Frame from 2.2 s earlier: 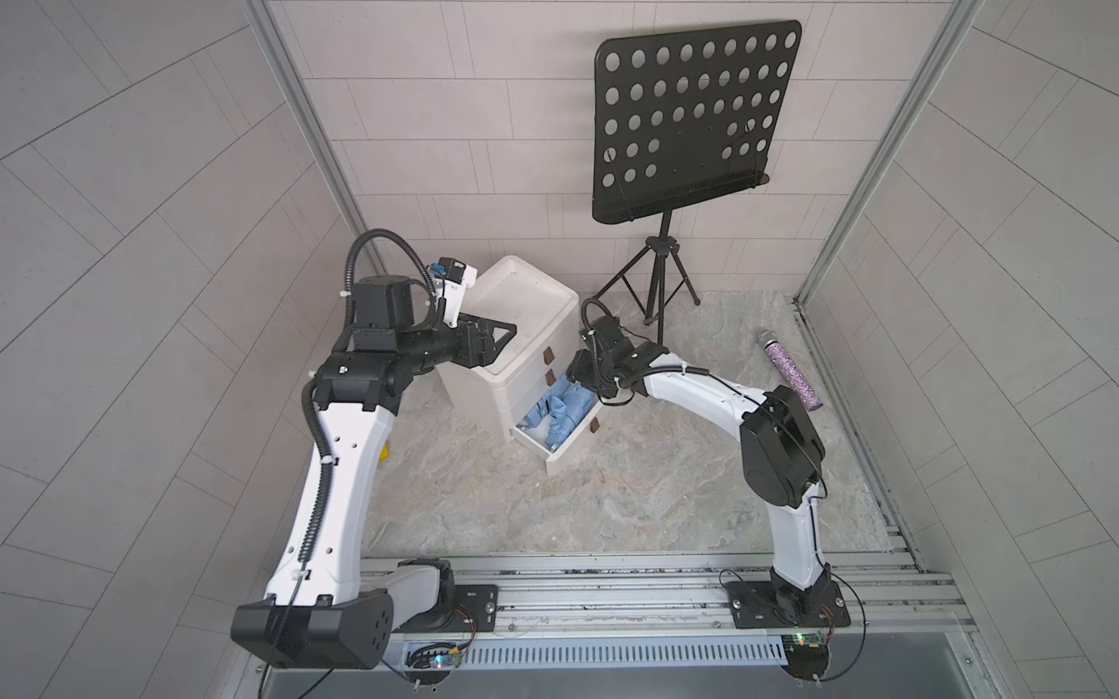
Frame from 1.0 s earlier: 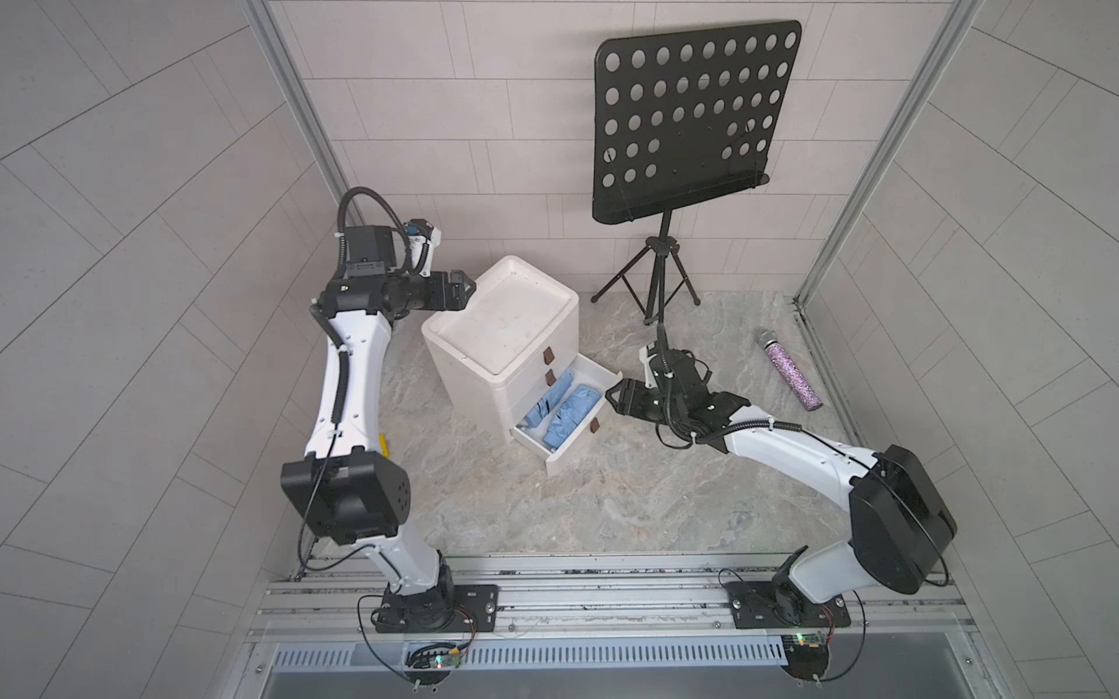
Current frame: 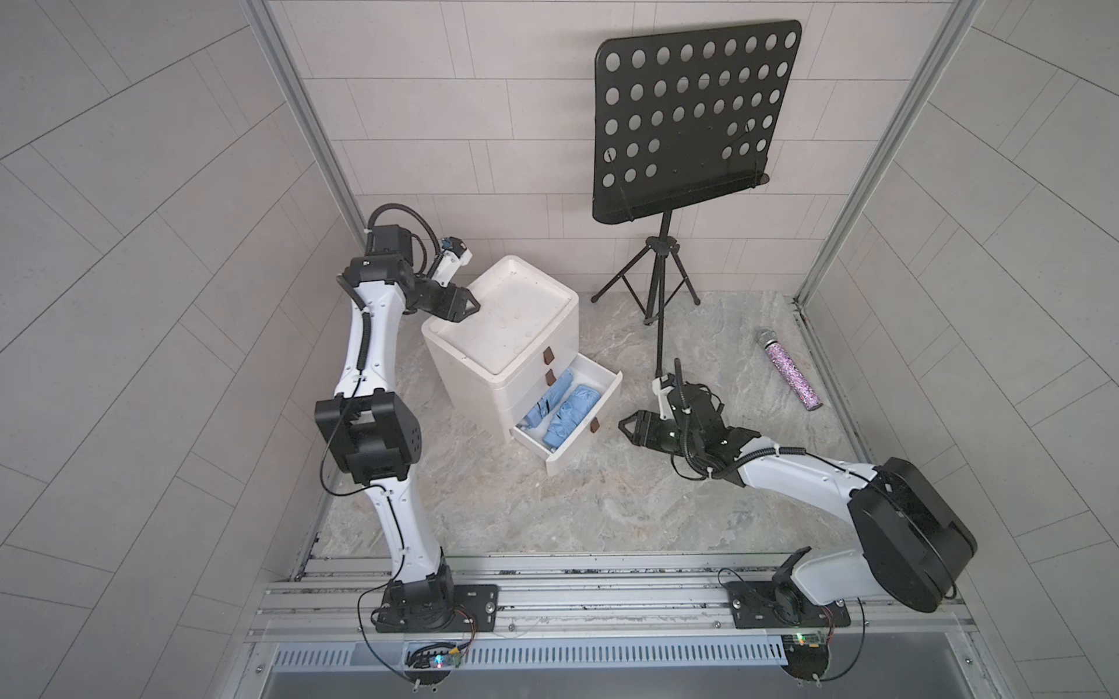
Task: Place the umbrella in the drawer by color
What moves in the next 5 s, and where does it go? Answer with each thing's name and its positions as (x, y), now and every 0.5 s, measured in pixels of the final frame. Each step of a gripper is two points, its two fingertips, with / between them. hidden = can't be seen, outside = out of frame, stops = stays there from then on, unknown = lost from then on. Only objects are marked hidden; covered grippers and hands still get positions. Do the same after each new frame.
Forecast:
white drawer with brown handle: (565, 412) (565, 412) (564, 412) (559, 409) (550, 401) (536, 392) (529, 387) stops
left gripper: (481, 304)/(477, 309) (481, 304)/(477, 309) (480, 304)/(477, 309) (479, 302)/(477, 309) (479, 302)/(477, 309) (479, 302)/(477, 309) (479, 302)/(477, 309) (488, 301)/(486, 308) (456, 285)/(455, 292) (445, 301)/(445, 308) (452, 322)/(452, 328)
right gripper: (619, 428)/(619, 423) (615, 431)/(615, 424) (607, 428)/(607, 423) (590, 419)/(590, 414) (578, 408)/(578, 403) (562, 394)/(562, 389) (551, 395)/(551, 390) (573, 391)/(575, 386) (579, 326)/(581, 321) (572, 289)/(574, 284) (555, 288)/(557, 283)

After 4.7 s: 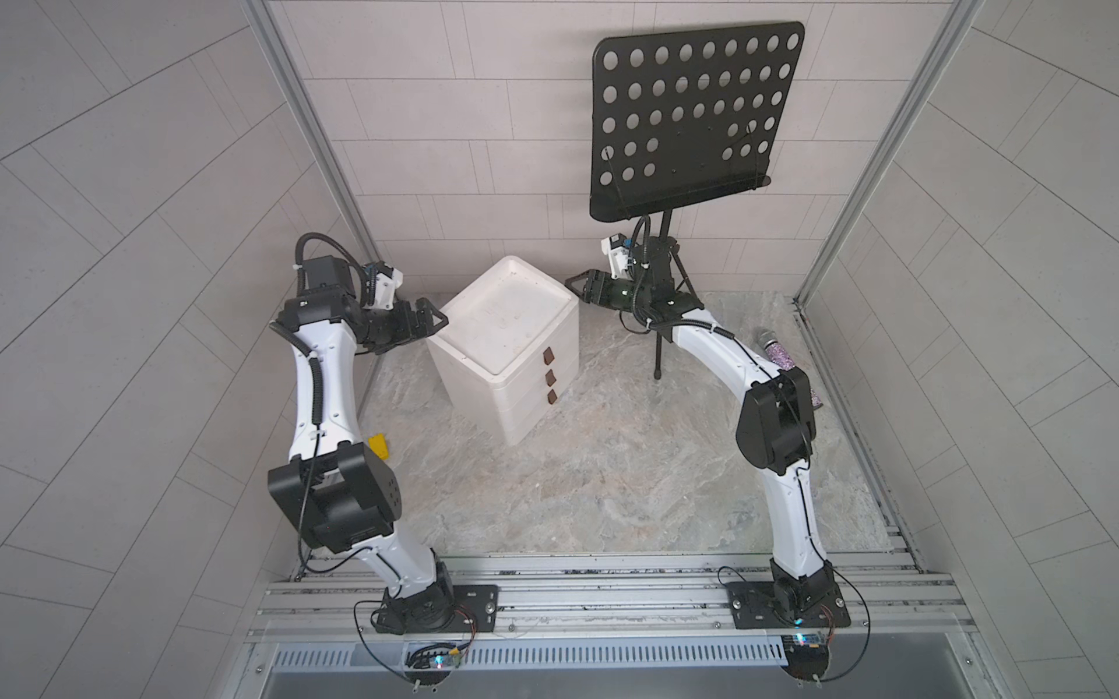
white drawer with brown handle: (528, 386) (528, 386) (532, 390) (542, 398) (548, 410) (555, 422) (561, 433) stops
white three-drawer cabinet: (505, 349) (505, 349) (512, 351) (528, 356) (539, 365) (549, 374) (559, 383) stops
left gripper: (448, 318)/(448, 325) (455, 325)/(455, 330) (467, 322)/(467, 329) (483, 320)/(483, 325) (489, 318)/(489, 324) (495, 316)/(495, 323) (502, 315)/(502, 322) (436, 339)/(441, 363) (437, 391)/(449, 419) (453, 396)/(464, 424) (464, 394)/(473, 422)
right gripper: (565, 285)/(566, 280) (549, 290)/(551, 285) (558, 302)/(559, 297) (573, 320)/(573, 315) (593, 333)/(594, 327) (613, 347)/(614, 340) (633, 360)/(635, 353) (679, 406)/(672, 371) (713, 432)/(719, 395) (721, 429)/(728, 395) (723, 422)/(730, 392)

